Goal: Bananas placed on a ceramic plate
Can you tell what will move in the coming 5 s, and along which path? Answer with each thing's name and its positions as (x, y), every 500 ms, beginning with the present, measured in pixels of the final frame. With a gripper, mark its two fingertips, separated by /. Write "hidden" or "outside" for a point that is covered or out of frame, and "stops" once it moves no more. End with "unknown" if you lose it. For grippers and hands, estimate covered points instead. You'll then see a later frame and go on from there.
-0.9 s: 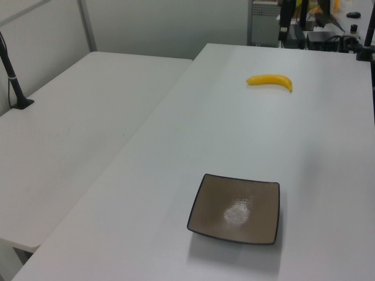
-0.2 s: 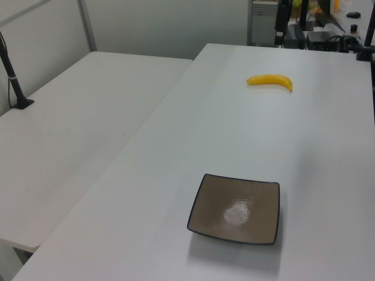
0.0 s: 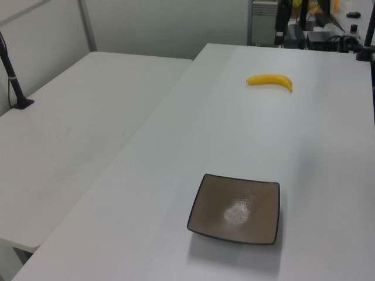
yellow banana: (271, 80) (271, 80) (271, 80) (271, 80) (271, 80) (271, 80) (271, 80) (271, 80) (272, 79) (273, 68) (276, 47)
gripper: (282, 35)/(278, 44) (283, 33)/(278, 42) (288, 16)/(279, 23) (281, 21)/(273, 28) (282, 31)/(275, 39) (279, 53)/(273, 62) (280, 67)/(274, 78) (281, 72)/(276, 81) (280, 76)/(279, 80) (282, 67)/(280, 71) (283, 47)/(282, 49)

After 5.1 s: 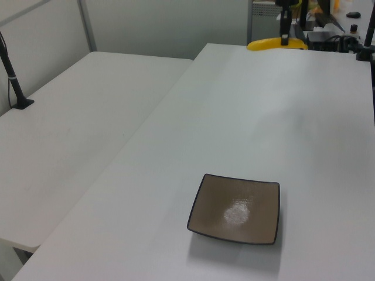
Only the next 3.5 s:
yellow banana: (277, 43) (272, 63) (262, 113) (249, 163) (240, 186) (239, 197) stops
gripper: (286, 43)/(285, 45) (285, 57)/(283, 59) (279, 109)/(274, 112) (268, 162)/(261, 167) (258, 187)/(251, 191) (260, 189)/(246, 197) (267, 142)/(248, 154) (296, 60)/(279, 70)

